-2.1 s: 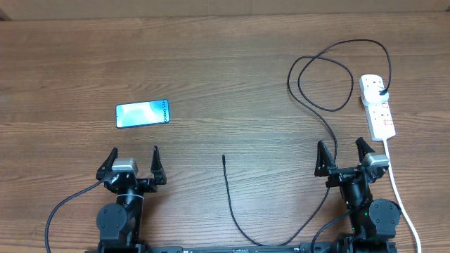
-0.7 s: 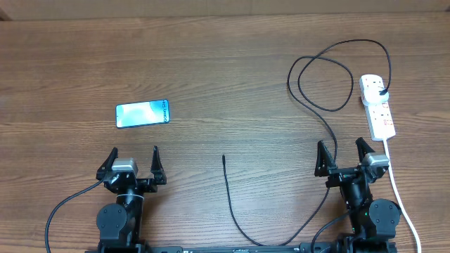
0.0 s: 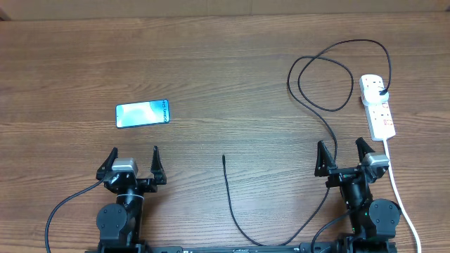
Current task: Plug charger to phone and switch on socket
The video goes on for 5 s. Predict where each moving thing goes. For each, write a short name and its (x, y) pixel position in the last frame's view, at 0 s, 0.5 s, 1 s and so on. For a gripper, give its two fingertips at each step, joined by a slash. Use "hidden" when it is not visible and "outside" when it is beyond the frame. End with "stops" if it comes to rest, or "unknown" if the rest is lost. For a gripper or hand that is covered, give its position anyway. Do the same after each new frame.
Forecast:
robot's left gripper: (117, 150)/(155, 148) (117, 150)/(155, 148) (116, 149)/(154, 147) (105, 144)/(147, 142) (93, 128)/(139, 126) (89, 95)/(136, 94) (108, 76)/(150, 74) (123, 93)/(161, 90) (120, 100)/(152, 77) (121, 94)/(156, 77) (137, 89)/(170, 80)

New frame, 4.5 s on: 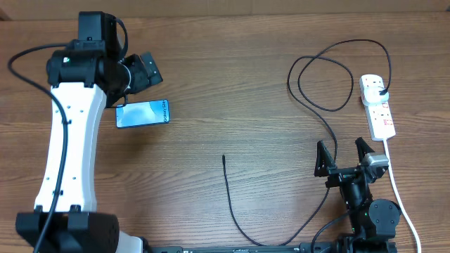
robot's left gripper: (121, 94)/(156, 77) (137, 89)/(170, 80) (153, 77)/(185, 71) (160, 77)/(174, 75) (166, 71)/(166, 71) (170, 86)/(170, 86) (168, 89)/(169, 89) (164, 93)/(164, 93) (164, 93)/(164, 93) (164, 98)/(164, 98) (164, 103)/(164, 103)

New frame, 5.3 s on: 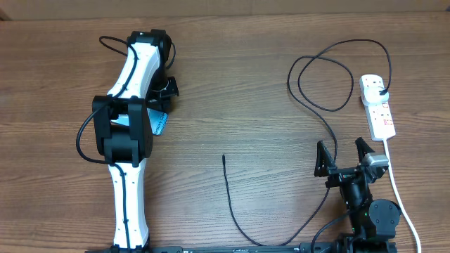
robot's left gripper: (162, 110)/(163, 110) (164, 119)/(164, 119) (167, 108)/(167, 108) (159, 83)/(159, 83) (142, 88)/(173, 75) (144, 90)/(173, 73) (138, 85)/(168, 69) (90, 59)/(127, 33) (77, 38)/(112, 10) (96, 60)/(127, 40) (112, 57)/(145, 39)

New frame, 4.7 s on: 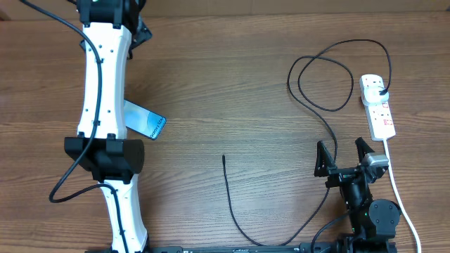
robot's left gripper: (99, 60)/(131, 40) (109, 58)/(141, 40) (112, 66)/(143, 51) (124, 97)/(151, 82) (130, 125)/(154, 103) (125, 142)/(144, 117) (125, 136)/(141, 109) (128, 133)/(142, 105) (130, 127)/(145, 100) (130, 128)/(145, 100) (127, 124)/(141, 96)

